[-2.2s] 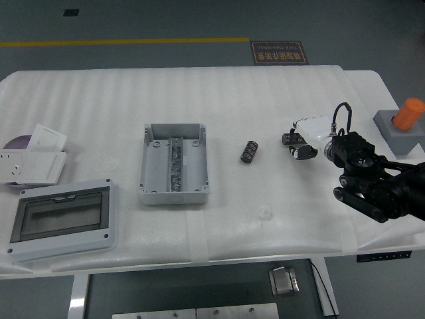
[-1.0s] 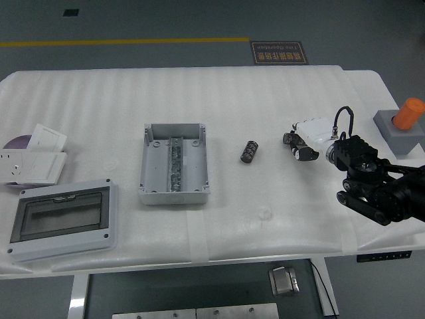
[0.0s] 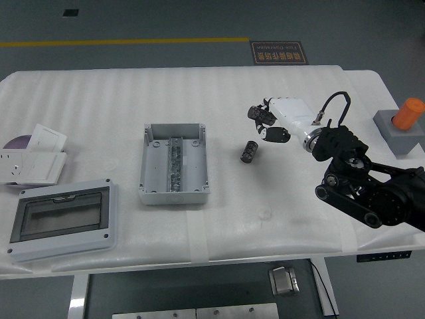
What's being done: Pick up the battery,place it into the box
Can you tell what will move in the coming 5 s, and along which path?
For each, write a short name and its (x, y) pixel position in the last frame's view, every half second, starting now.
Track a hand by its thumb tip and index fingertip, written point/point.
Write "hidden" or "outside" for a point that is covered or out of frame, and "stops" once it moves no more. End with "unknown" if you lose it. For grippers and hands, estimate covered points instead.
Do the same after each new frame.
black cylindrical battery: (262, 116) (170, 145) (161, 172) (156, 181) stops
black cylindrical battery: (249, 152) hidden (249, 152) (249, 152) (249, 152) (249, 152) (251, 152) (232, 138) (200, 150) (194, 167) (200, 169)
white five-fingered robot hand: (258, 123)/(259, 106) (167, 154)/(164, 134) (166, 173)/(162, 150) (199, 159)/(202, 108) (239, 166)/(247, 123) (239, 167)/(249, 129) (243, 161)/(248, 138) (225, 148)/(228, 126) (193, 160)/(192, 130) (194, 156)/(198, 116) (247, 130)/(262, 92)

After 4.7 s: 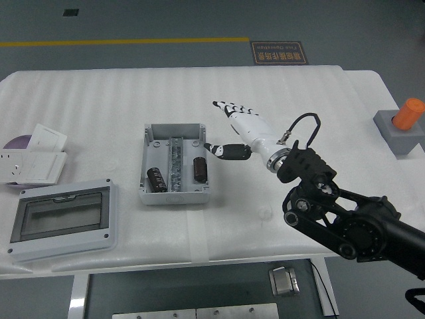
black cylindrical battery: (200, 169) (200, 169) (200, 169) (200, 169) (200, 169) (200, 169) (200, 169) (200, 169) (200, 169) (200, 169) (198, 150)
white five-fingered robot hand: (205, 145)/(213, 102) (275, 120)/(295, 85) (305, 106)/(331, 75) (310, 103)/(335, 75) (305, 109)/(327, 80) (304, 113)/(325, 87) (308, 113)/(328, 88) (313, 111)/(333, 88) (323, 108)/(344, 88) stops
human hand on the left: outside outside outside outside outside outside outside outside outside (22, 66)/(25, 77) (161, 169)/(165, 178)
human hand on the right: outside outside outside outside outside outside outside outside outside (90, 48)/(100, 66) (193, 137)/(194, 159)

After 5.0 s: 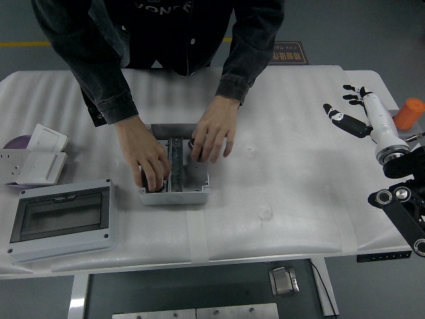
black cylindrical battery: (152, 181) (228, 156) (249, 149) stops
black cylindrical battery: (198, 150) (288, 170) (311, 175) (311, 175) (311, 175) (311, 176) (311, 174) (311, 170) (296, 159) (234, 123) (183, 151)
white five-fingered robot hand: (324, 105)/(343, 86) (329, 104)/(348, 86) (324, 110)/(338, 85) (312, 133)/(316, 96) (307, 171)/(296, 131) (311, 189)/(293, 152) (313, 187)/(295, 157) (311, 181)/(296, 162) (293, 169)/(282, 154) (230, 134)/(220, 116) (184, 166)/(171, 136)
human hand on the left: (161, 169)/(165, 178) (220, 117)/(213, 129) (110, 87)/(103, 96) outside outside outside outside outside outside outside outside
human hand on the right: (193, 137)/(194, 159) (257, 133)/(268, 143) outside outside outside outside outside outside outside outside outside

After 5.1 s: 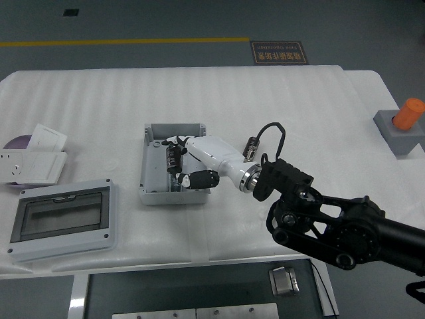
black cylindrical battery: (250, 150) (250, 150) (250, 150) (250, 150) (251, 150) (250, 151) (243, 142) (219, 143) (185, 166) (191, 173) (194, 174)
white five-fingered robot hand: (176, 175)/(162, 143) (212, 141)/(210, 106) (250, 157)/(246, 124) (248, 161)/(249, 131) (240, 159)/(248, 130) (242, 160)/(247, 136) (233, 151)/(239, 129) (211, 151)/(213, 124) (181, 174)/(175, 133) (214, 145)/(216, 104) (288, 121)/(302, 83)

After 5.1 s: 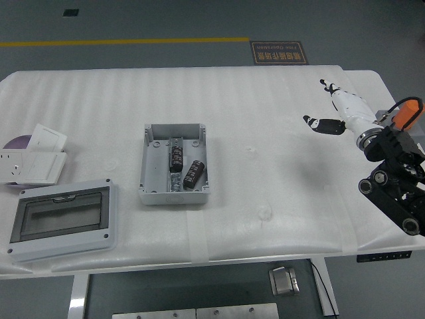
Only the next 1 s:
white five-fingered robot hand: (303, 117)/(321, 80) (312, 114)/(333, 79) (319, 103)/(344, 68)

